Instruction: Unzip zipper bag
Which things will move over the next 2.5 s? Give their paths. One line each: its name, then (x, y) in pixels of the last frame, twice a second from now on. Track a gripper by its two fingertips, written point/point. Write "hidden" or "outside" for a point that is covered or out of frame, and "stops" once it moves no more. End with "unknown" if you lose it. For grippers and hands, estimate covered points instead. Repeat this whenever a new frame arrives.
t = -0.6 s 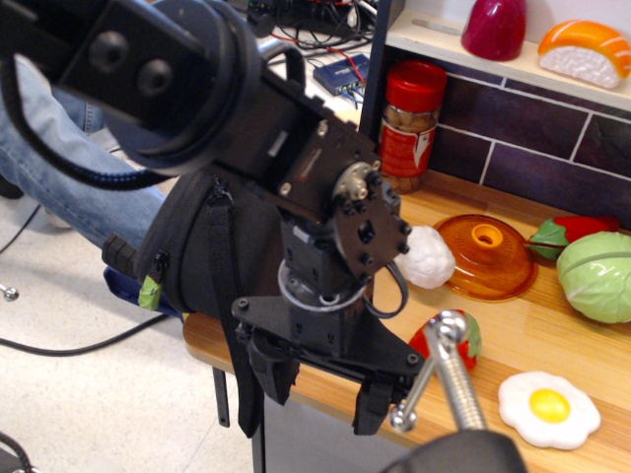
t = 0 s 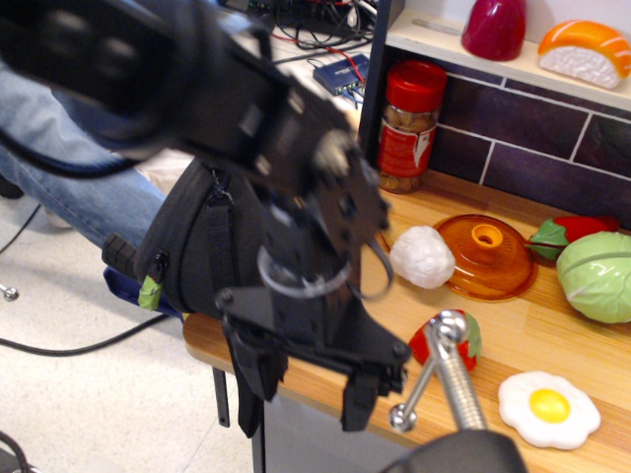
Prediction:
black robot gripper: (266, 398)/(354, 429) (140, 345)/(223, 373) (75, 324)/(142, 349) (101, 311)/(161, 333) (134, 315)/(164, 325) (144, 307)/(163, 313)

